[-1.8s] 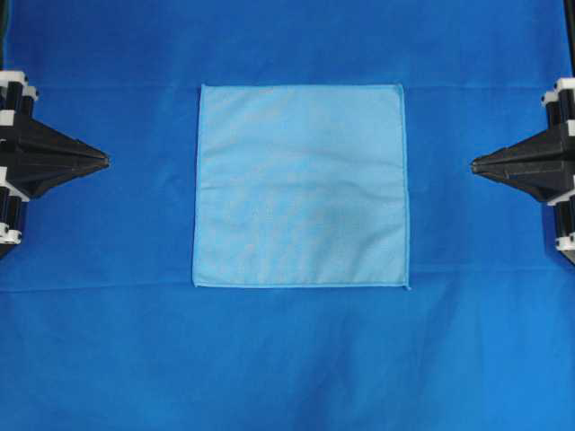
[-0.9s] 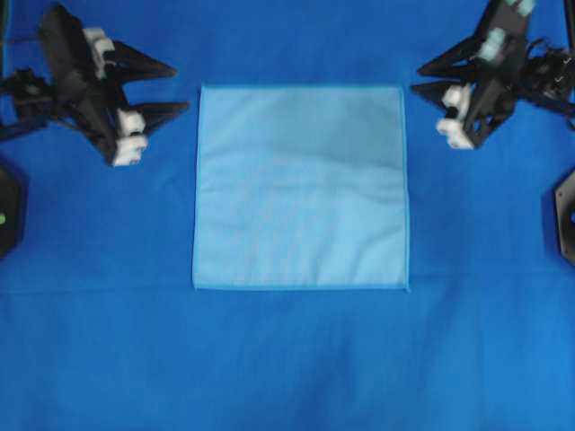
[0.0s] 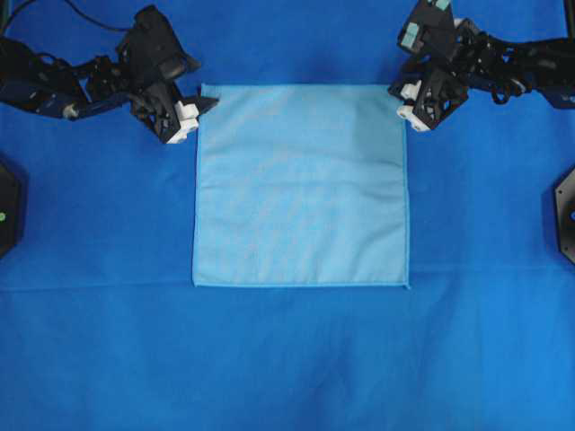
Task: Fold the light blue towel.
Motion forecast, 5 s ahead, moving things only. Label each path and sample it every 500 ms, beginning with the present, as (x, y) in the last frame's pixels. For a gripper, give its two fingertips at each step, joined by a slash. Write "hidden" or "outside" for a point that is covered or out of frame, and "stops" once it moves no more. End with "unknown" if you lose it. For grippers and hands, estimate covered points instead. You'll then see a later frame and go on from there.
light blue towel: (302, 187) (302, 184) (302, 177) (302, 194) (301, 213) (302, 226) stops
robot's left gripper: (202, 60)/(223, 102) (205, 89)/(207, 95) (206, 76)/(208, 83) (209, 92)/(211, 99) (207, 196)/(207, 204) (202, 254)/(201, 262) (211, 255)/(209, 267) (214, 227)/(205, 277) (216, 163)/(214, 212) (213, 146)/(215, 190) (210, 164)/(210, 187)
robot's right gripper: (384, 94)/(406, 59) (390, 87)/(398, 74) (393, 73)/(401, 60) (392, 91)/(400, 77) (394, 190)/(399, 175) (396, 248)/(399, 232) (389, 253)/(393, 233) (383, 273)/(390, 225) (383, 197)/(400, 154) (383, 189)/(402, 148) (385, 189)/(402, 152)

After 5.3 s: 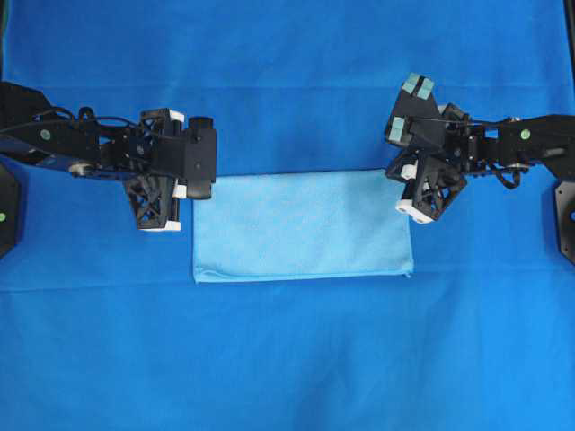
light blue towel: (303, 225) (312, 216) (316, 166) (314, 163) (333, 162) (320, 156) (349, 163) (404, 169) (367, 178) (325, 181) (320, 181)
robot's left gripper: (207, 180)/(207, 188) (216, 168)/(216, 176) (208, 149)/(207, 159) (203, 151)/(203, 161) (270, 253)/(267, 263) (318, 274)/(315, 284) (365, 282)/(361, 291) (437, 292)/(434, 302) (335, 277)/(332, 286) (287, 273)/(285, 282) (295, 256)/(285, 300)
robot's right gripper: (390, 179)/(397, 166) (398, 167)/(405, 153) (418, 135)/(426, 119) (417, 127)/(425, 110) (376, 54)/(385, 38) (311, 23)/(320, 6) (354, 35)/(363, 18) (409, 55)/(419, 39) (333, 64)/(341, 48) (298, 74)/(305, 58) (287, 90)/(299, 58)

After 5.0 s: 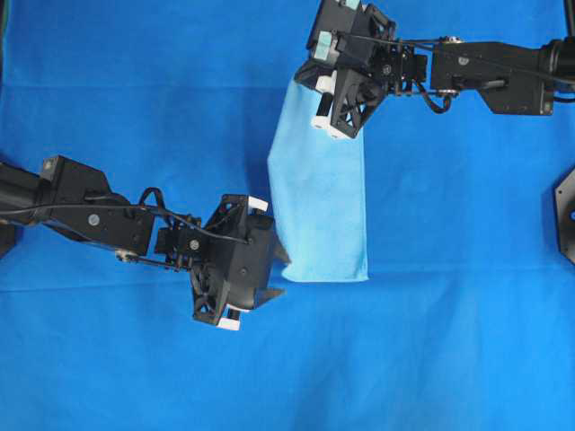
light blue towel: (320, 181) (317, 181) (315, 180) (314, 180) (314, 180) (314, 180) (314, 179) (314, 175) (317, 160) (318, 168) (318, 183)
robot's left gripper: (295, 257)/(286, 298) (294, 243)/(279, 298) (238, 170)/(233, 228) (204, 129)/(206, 187) (231, 96)/(241, 150) (263, 65)/(280, 109) (264, 59)/(283, 97) (274, 70)/(277, 76) (283, 48)/(286, 55) (283, 46)/(286, 53) (276, 120)/(277, 128)
robot's right gripper: (288, 88)/(298, 60) (291, 98)/(306, 52) (352, 108)/(370, 61) (396, 126)/(411, 78) (368, 97)/(388, 54) (347, 90)/(368, 54) (344, 97)/(365, 63) (350, 87)/(359, 73) (356, 70)/(366, 55) (356, 64)/(366, 49) (362, 127)/(370, 110)

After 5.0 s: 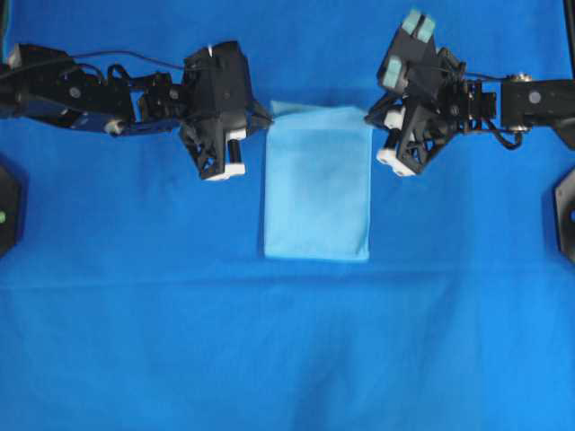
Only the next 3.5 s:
light blue towel: (318, 183) (318, 203) (318, 207) stops
robot's left gripper: (276, 119)/(277, 128) (271, 230)/(270, 239) (269, 236)/(268, 244) (278, 218)/(273, 260) (260, 211)/(254, 252) (190, 184)/(182, 231) (106, 165)/(100, 212) (91, 166)/(86, 211)
robot's right gripper: (362, 127)/(370, 109) (362, 213)/(368, 194) (359, 227)/(365, 209) (348, 251)/(361, 202) (351, 273)/(359, 222) (413, 221)/(422, 163) (484, 205)/(489, 148) (482, 206)/(485, 154)

